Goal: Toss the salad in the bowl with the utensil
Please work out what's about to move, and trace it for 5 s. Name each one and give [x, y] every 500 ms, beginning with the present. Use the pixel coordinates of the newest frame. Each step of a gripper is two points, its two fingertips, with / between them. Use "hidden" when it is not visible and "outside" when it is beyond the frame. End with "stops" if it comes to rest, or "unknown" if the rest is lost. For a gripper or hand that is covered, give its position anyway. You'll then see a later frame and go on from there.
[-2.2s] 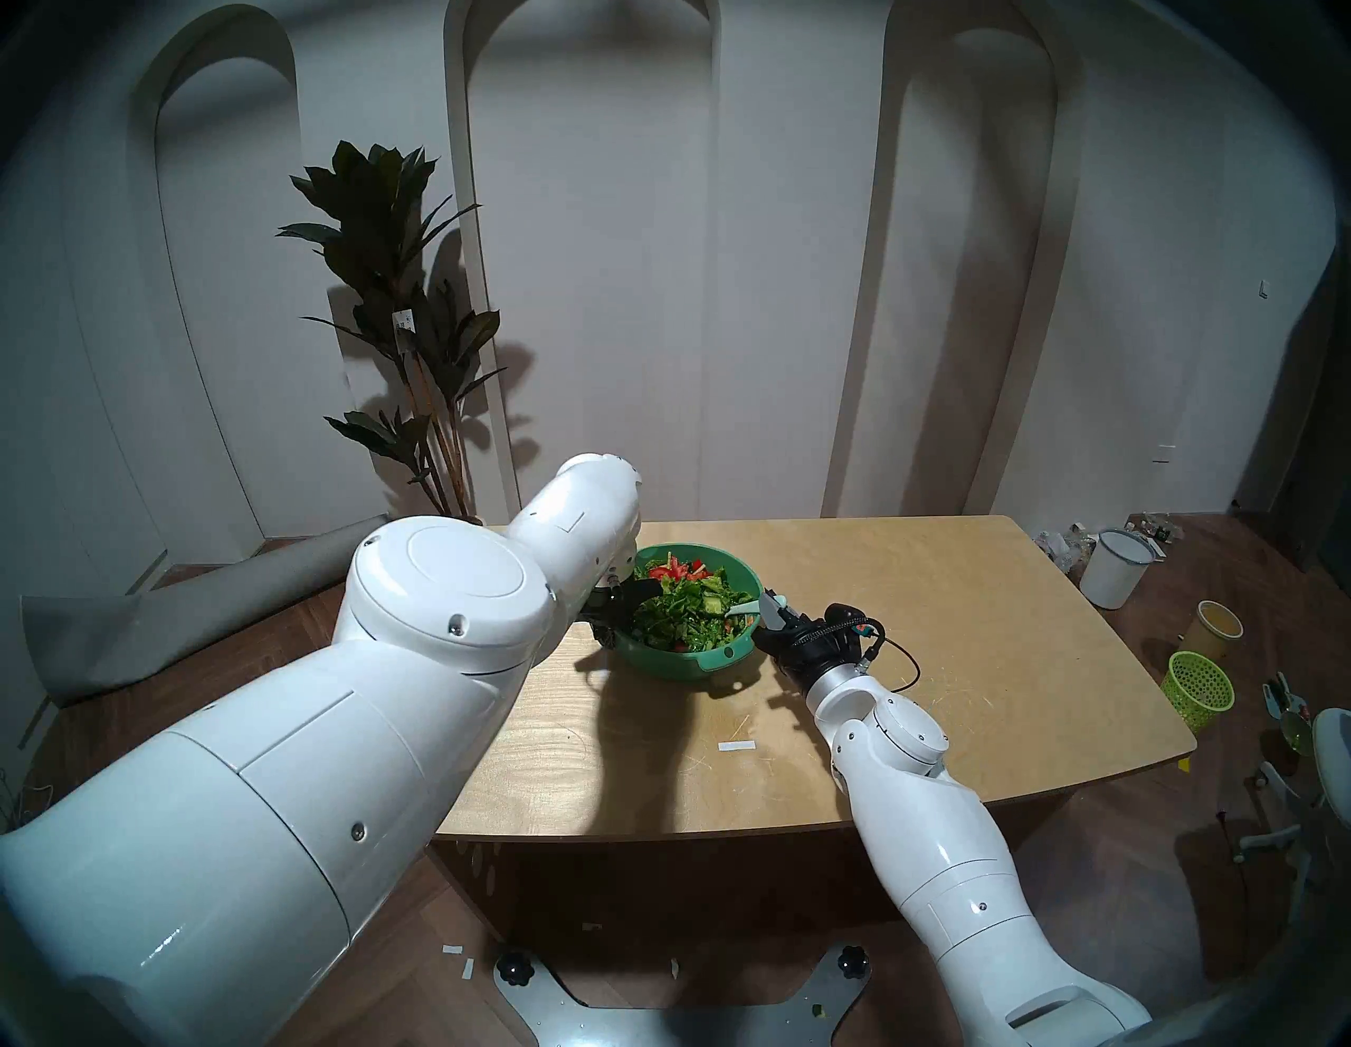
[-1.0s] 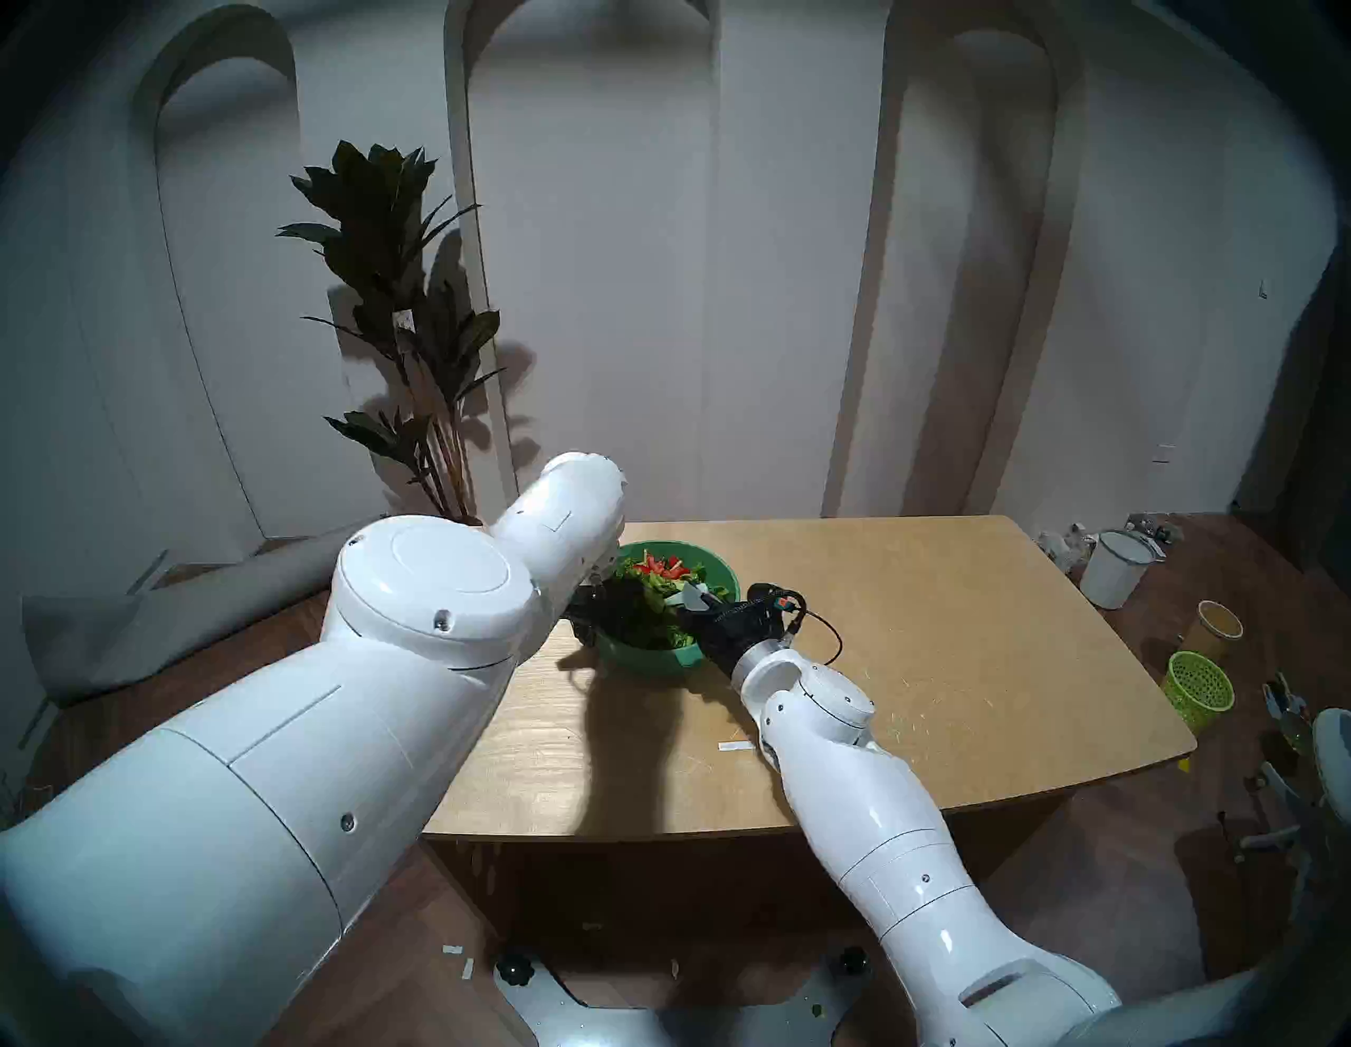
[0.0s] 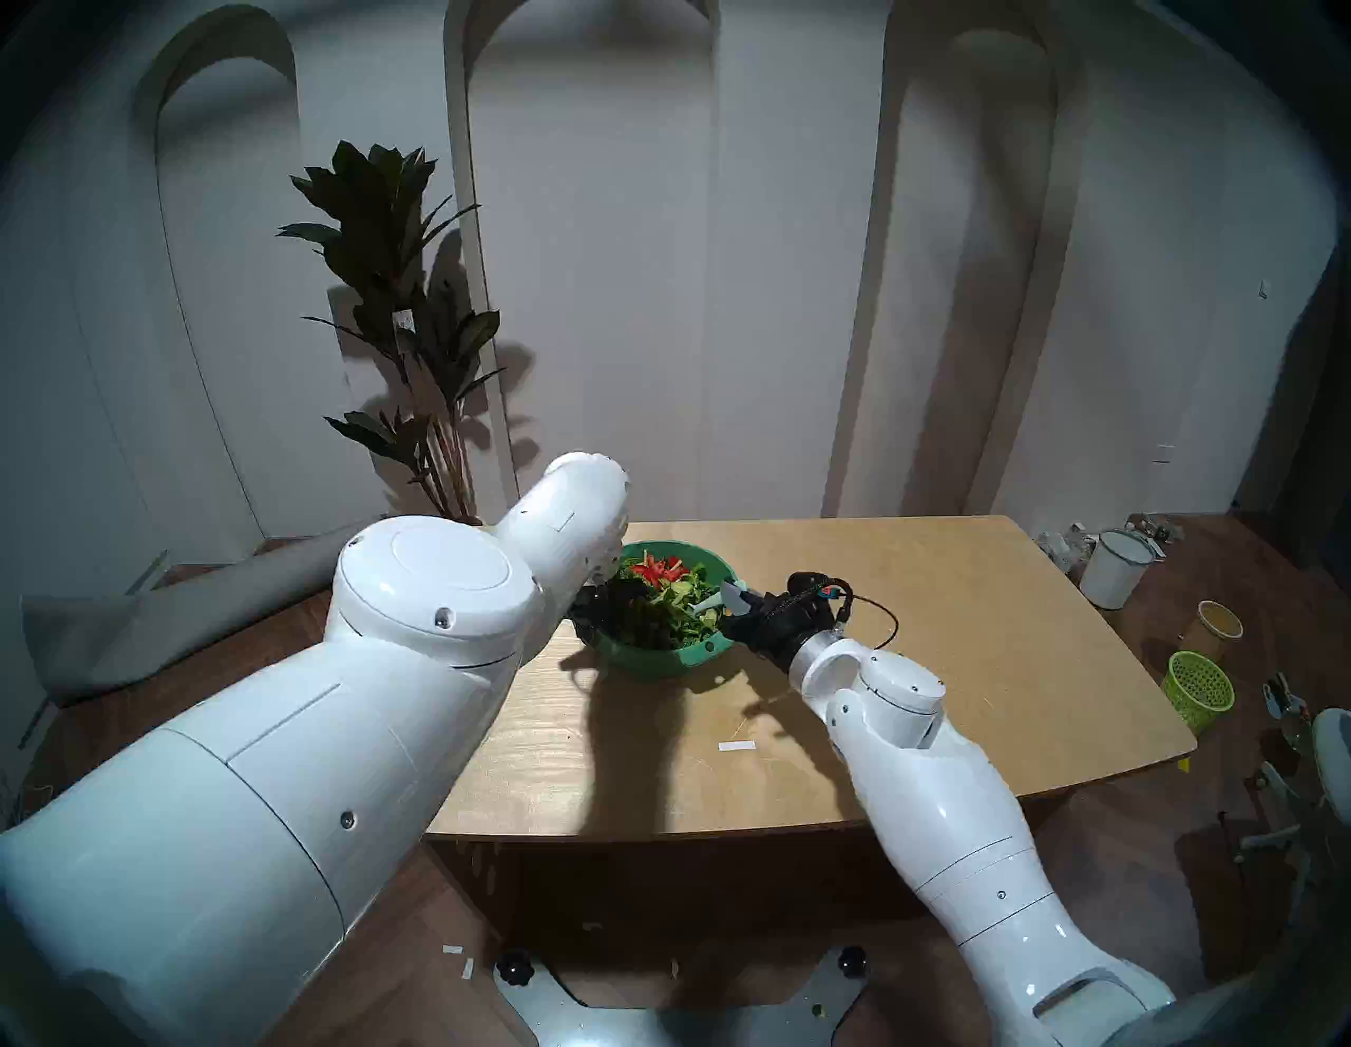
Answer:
mint green spoon: [711, 602] [732, 564] [760, 519] [749, 512] [739, 505] [721, 514] [699, 534] [684, 525] [657, 491] [689, 454] [680, 451]
robot's right gripper: [716, 585]/[714, 585] [718, 551]/[716, 551] [756, 494]/[754, 495] [753, 481]/[752, 483] [733, 484]/[732, 485] [696, 497]/[696, 499] [678, 523]/[677, 525] [663, 523]/[662, 525] [634, 485]/[634, 487] [650, 431]/[650, 433] [669, 451]/[668, 452]

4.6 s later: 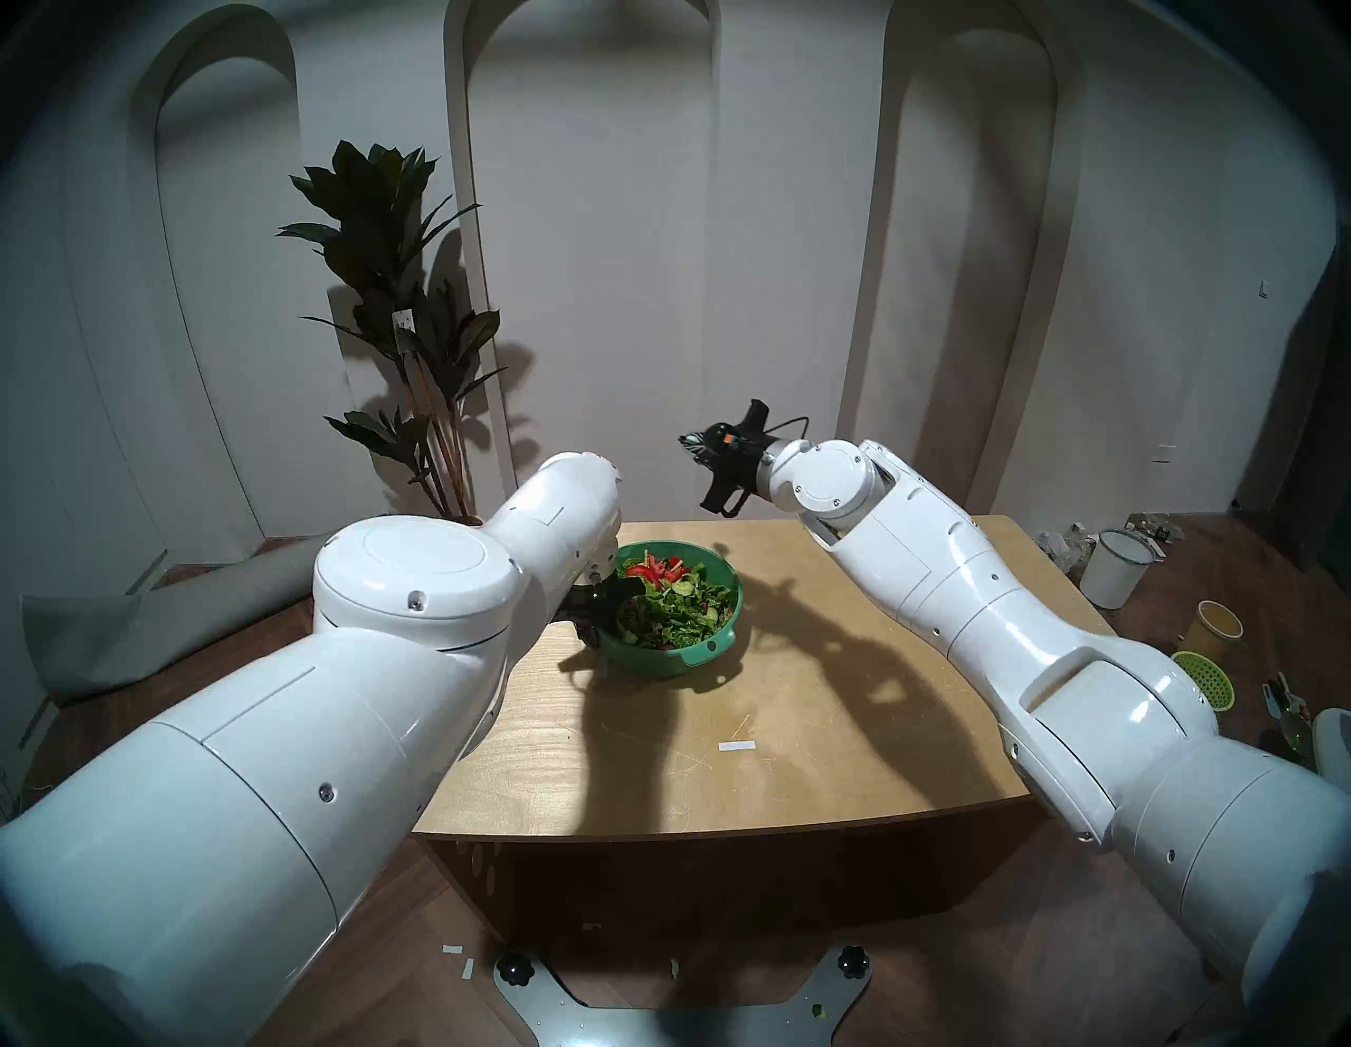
mint green spoon: [699, 447] [675, 452] [671, 469] [667, 486] [677, 508] [704, 523] [692, 532] [689, 543] [689, 546] [686, 552] [682, 558]
robot's right gripper: [672, 439]/[672, 441] [656, 437]/[654, 439] [619, 440]/[619, 442] [652, 445]/[652, 447] [657, 507]/[657, 509] [686, 518]/[686, 520] [670, 523]/[670, 525] [668, 537]/[668, 539] [675, 531]/[675, 533] [697, 529]/[696, 530] [687, 534]/[686, 535]

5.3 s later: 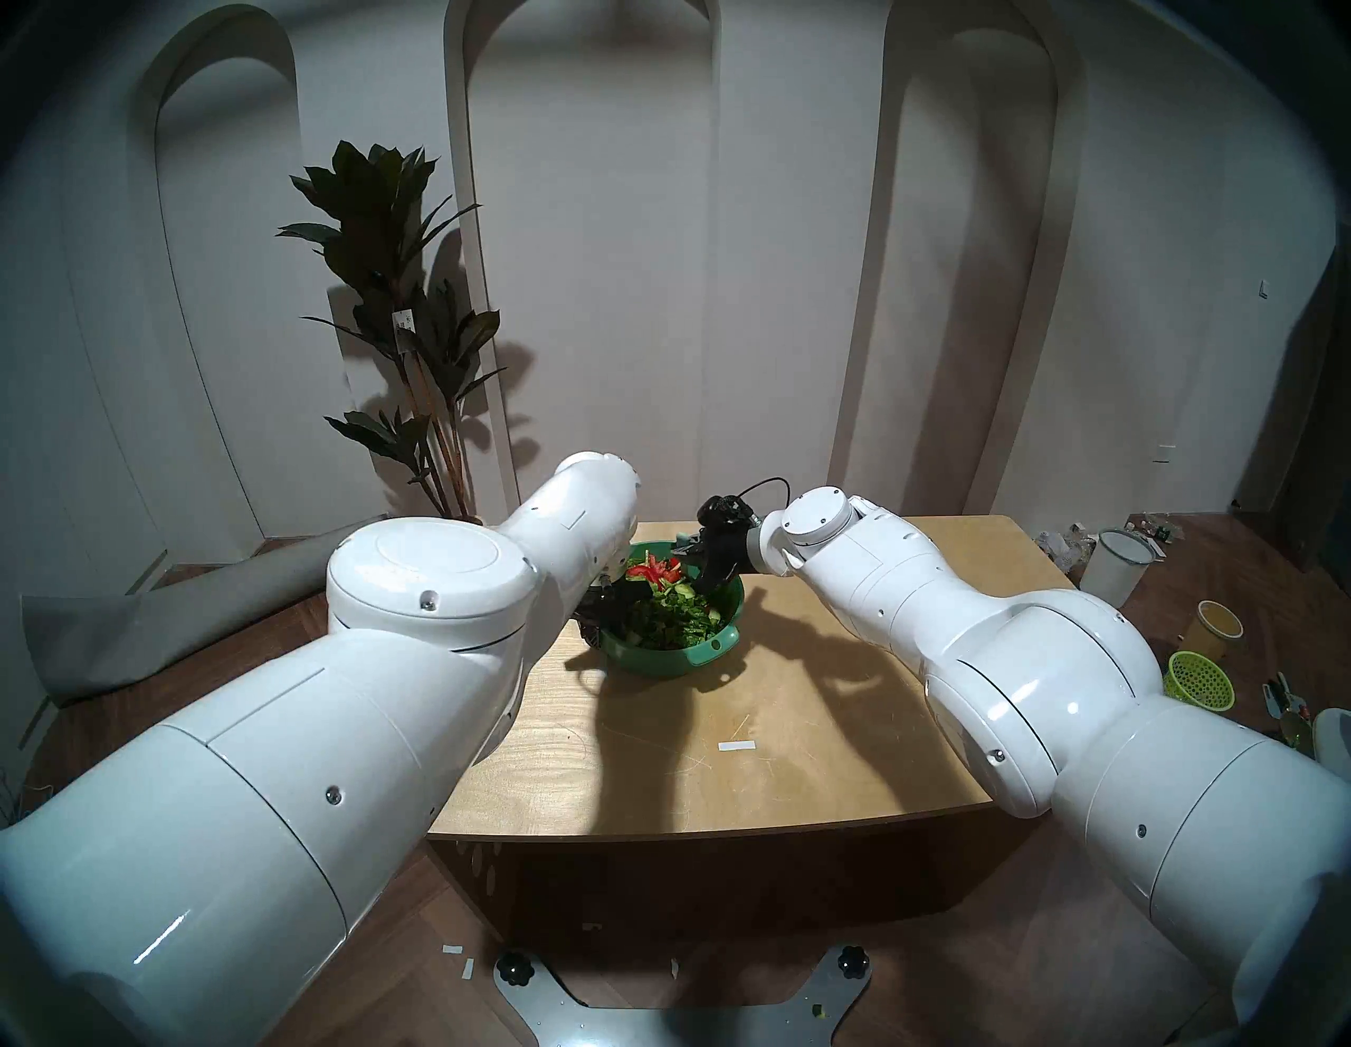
mint green spoon: [680, 562] [665, 583] [665, 576] [701, 568] [713, 564] [686, 554] [663, 548] [648, 541] [681, 547] [678, 535] [693, 499]
robot's right gripper: [666, 553]/[665, 555] [650, 588]/[650, 590] [653, 576]/[652, 576] [689, 557]/[687, 556] [704, 551]/[703, 550] [673, 537]/[672, 537] [633, 538]/[632, 538] [629, 525]/[628, 525] [667, 536]/[665, 536] [661, 516]/[660, 517] [665, 481]/[664, 481]

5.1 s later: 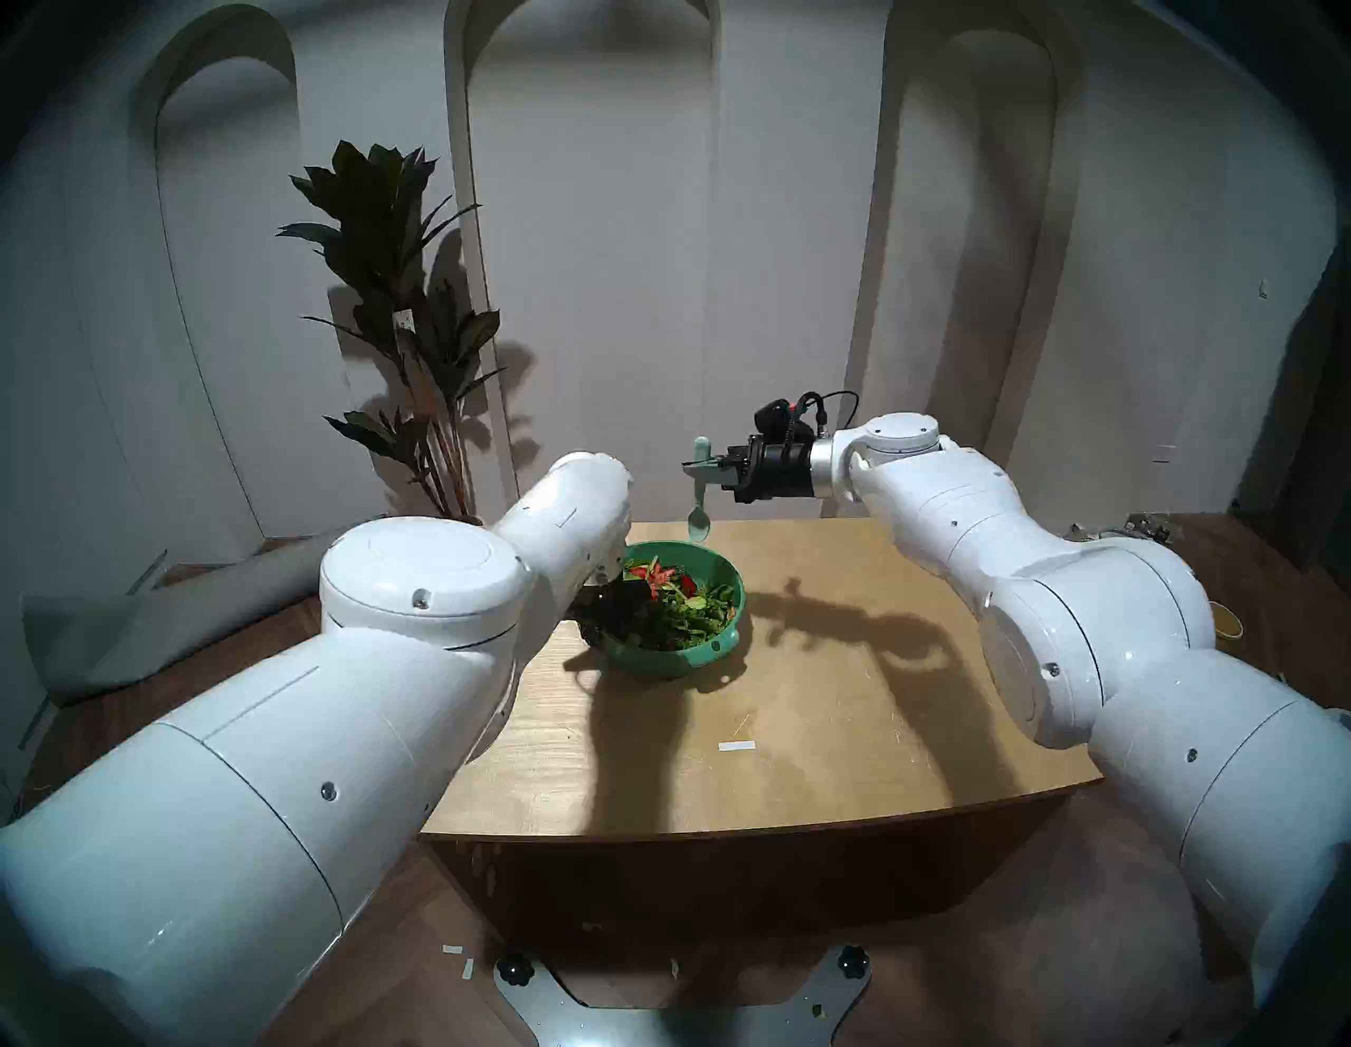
mint green spoon: [699, 488] [717, 498] [715, 543] [695, 578] [681, 609] [681, 629] [699, 639] [716, 649] [726, 649] [723, 623] [686, 617]
robot's right gripper: [676, 471]/[676, 472] [693, 474]/[693, 475] [697, 536]/[696, 537] [675, 565]/[675, 566] [657, 603]/[657, 604] [645, 647]/[646, 648] [669, 653]/[670, 655] [707, 666]/[708, 668] [715, 681]/[716, 683] [715, 620]/[715, 622] [670, 625]/[670, 627]

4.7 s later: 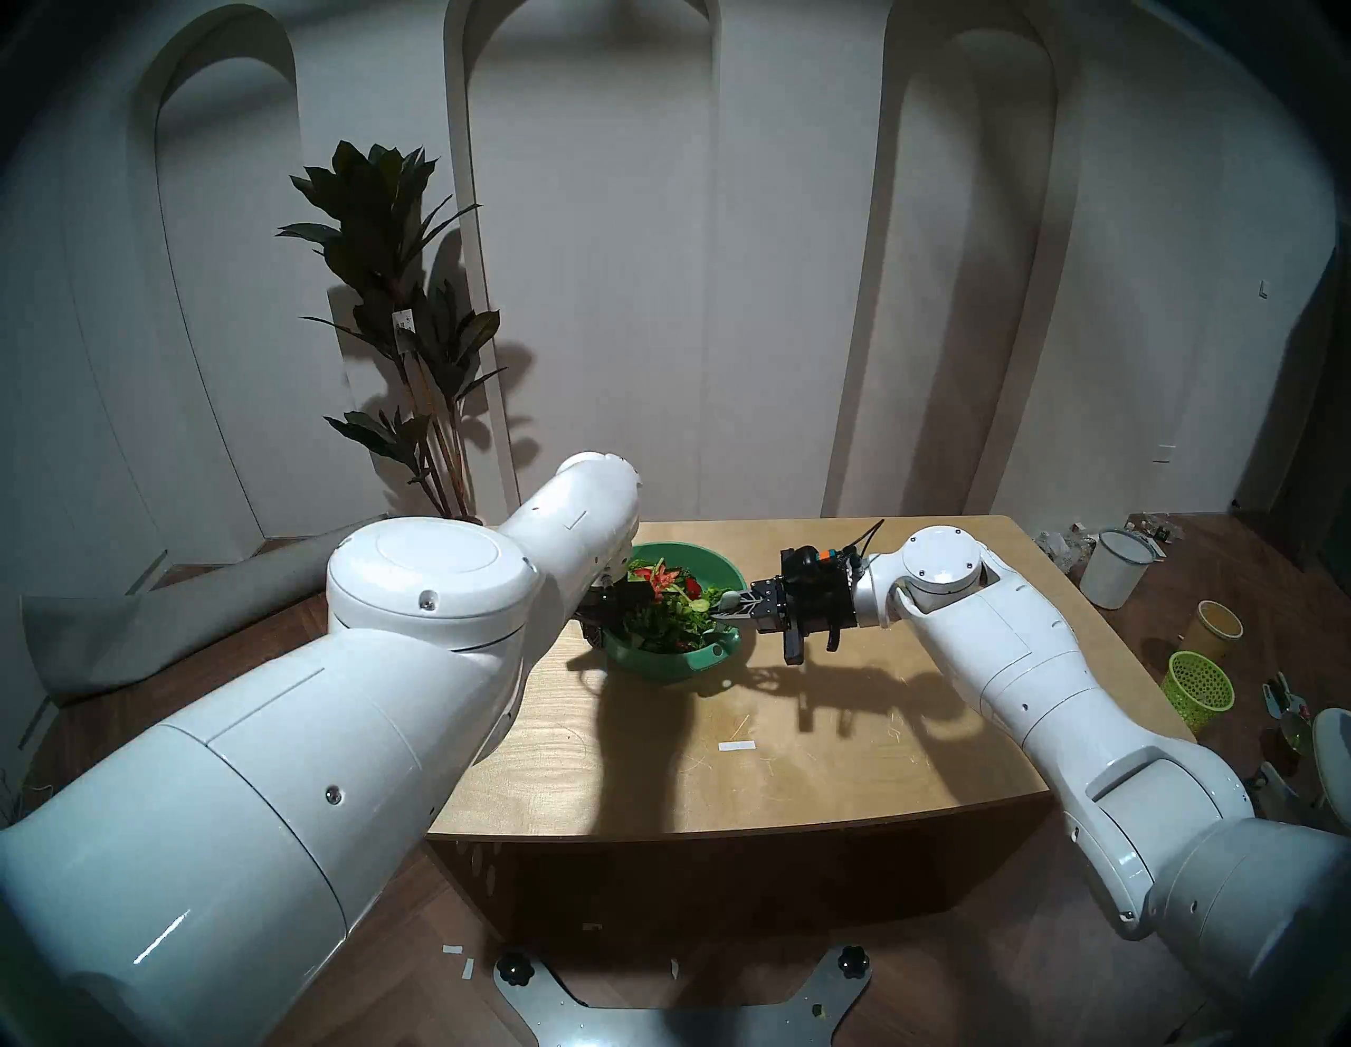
mint green spoon: [720, 610] [688, 619] [700, 623] [711, 617] [701, 603] [683, 590] [654, 574] [664, 544] [729, 501] [787, 448] [821, 411]
robot's right gripper: [704, 617]/[704, 619] [665, 627]/[665, 629] [697, 641]/[698, 642] [711, 631]/[711, 632] [700, 614]/[701, 616] [686, 589]/[686, 591] [636, 572]/[635, 574] [623, 540]/[622, 543] [714, 495]/[713, 497] [775, 433]/[773, 434] [817, 391]/[816, 391]

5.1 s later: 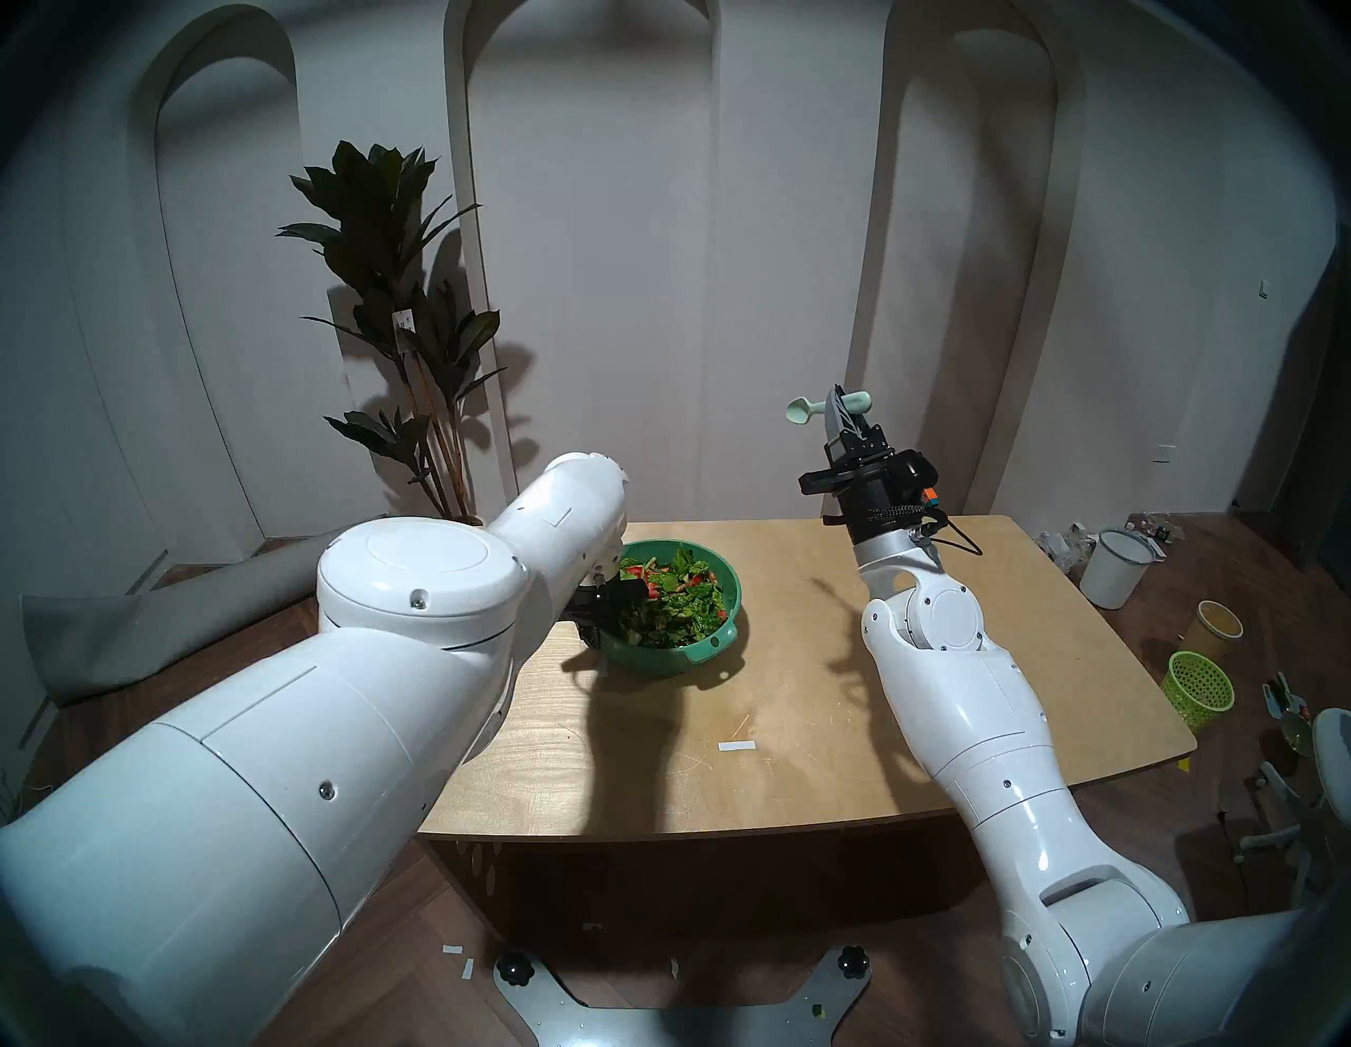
mint green spoon: [827, 405] [834, 420] [827, 443] [819, 466] [811, 480] [813, 486] [814, 488] [806, 494] [794, 507] [773, 526] [764, 540]
robot's left gripper: [590, 653]/[595, 651] [570, 667]/[622, 650] [579, 663]/[632, 649] [591, 635]/[645, 623] [579, 572]/[633, 560] [547, 556]/[602, 548] [489, 595]/[542, 586] [466, 534]/[518, 520] [452, 560]/[505, 546] [433, 594]/[487, 585] [426, 584]/[482, 577]
robot's right gripper: [823, 388]/[821, 389] [834, 401]/[832, 401] [833, 426]/[831, 425] [821, 448]/[819, 448] [813, 461]/[811, 461] [817, 467]/[816, 467] [815, 469]/[814, 468] [810, 473]/[808, 472] [794, 488]/[793, 488] [773, 508]/[772, 507] [765, 522]/[763, 522]

